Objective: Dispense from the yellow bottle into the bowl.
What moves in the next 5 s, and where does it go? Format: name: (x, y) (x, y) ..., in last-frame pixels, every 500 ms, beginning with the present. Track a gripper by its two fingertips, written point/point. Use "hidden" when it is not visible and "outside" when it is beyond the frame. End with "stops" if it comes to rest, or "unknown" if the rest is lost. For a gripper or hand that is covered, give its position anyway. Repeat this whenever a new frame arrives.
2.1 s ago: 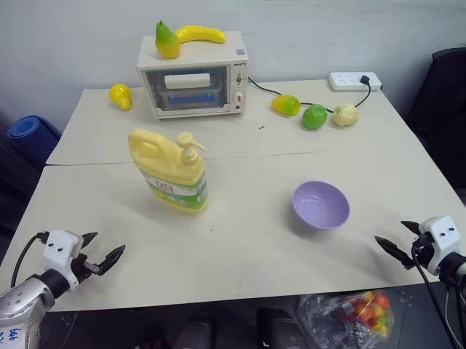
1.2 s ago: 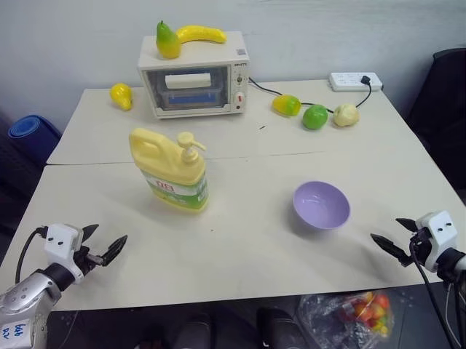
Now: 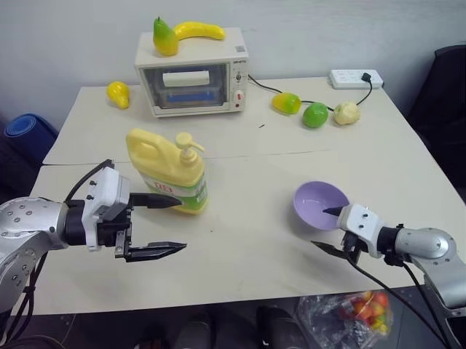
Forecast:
purple bowl: (321, 206) (321, 206) (328, 202) (323, 201) (328, 199) (328, 192) (298, 176) (252, 165) (228, 155) (215, 149) (210, 149)
yellow pump bottle: (170, 172) (170, 172) (170, 172) (170, 172) (170, 172) (169, 172) (166, 171) (162, 169) (158, 167) stops
left gripper: (183, 203)/(187, 245) (184, 196)/(190, 238) (184, 193)/(191, 236) (186, 189)/(194, 230) (188, 187)/(195, 229) (189, 183)/(195, 226) (176, 138)/(180, 185) (155, 88)/(155, 138) (155, 83)/(156, 126) (159, 85)/(161, 110) (167, 108)/(168, 113)
right gripper: (322, 211)/(310, 241) (317, 220)/(313, 233) (321, 222)/(315, 227) (317, 215)/(313, 230) (322, 216)/(318, 227) (325, 213)/(320, 218) (303, 199)/(301, 206) (265, 187)/(266, 194) (244, 175)/(245, 184) (232, 168)/(233, 179) (228, 167)/(228, 179)

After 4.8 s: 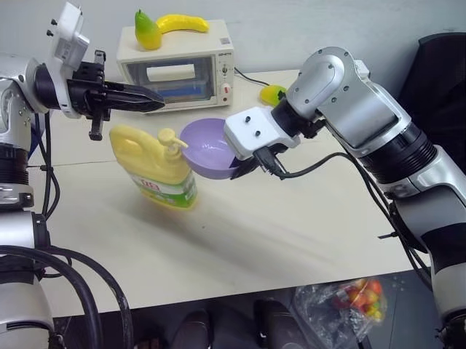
purple bowl: (213, 149) (207, 149) (216, 159) (212, 160) (210, 160) (208, 161) (207, 161) (211, 161) (211, 165) stops
left gripper: (163, 99)/(165, 105) (173, 125)/(174, 128) (175, 118)/(175, 122) (171, 126)/(171, 130) (168, 133)/(168, 136) (168, 136)/(168, 139) (168, 138)/(168, 141) (169, 133)/(169, 136) (167, 138)/(166, 142) (166, 141)/(165, 144) (166, 146)/(165, 150)
right gripper: (229, 167)/(230, 179) (225, 168)/(226, 180) (234, 178)/(234, 190) (230, 179)/(231, 191) (227, 180)/(228, 191) (225, 182)/(227, 193) (224, 182)/(226, 193) (229, 182)/(230, 193) (229, 187)/(231, 197) stops

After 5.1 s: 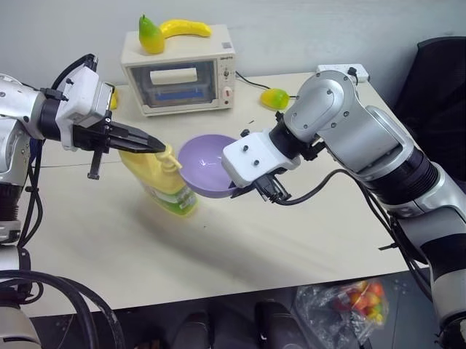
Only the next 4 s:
purple bowl: (210, 167) (209, 167) (206, 168) (207, 169) (221, 175) (264, 182) (308, 185) (312, 184) (318, 185)
yellow pump bottle: (160, 173) (160, 173) (159, 172) (159, 172) (160, 172) (163, 171) (165, 171) (166, 173) (170, 172)
left gripper: (166, 147)/(165, 151) (166, 146)/(165, 149) (168, 139)/(167, 142) (170, 121)/(170, 125) (163, 107)/(163, 112) (154, 138)/(153, 151) (145, 187)/(146, 216) (133, 203)/(143, 238) (123, 210)/(137, 247)
right gripper: (229, 188)/(230, 198) (227, 189)/(228, 199) (225, 189)/(227, 200) (226, 191)/(228, 202) (239, 196)/(240, 206) (272, 202)/(271, 210) (311, 197)/(307, 209) (325, 178)/(319, 205) (354, 178)/(344, 209)

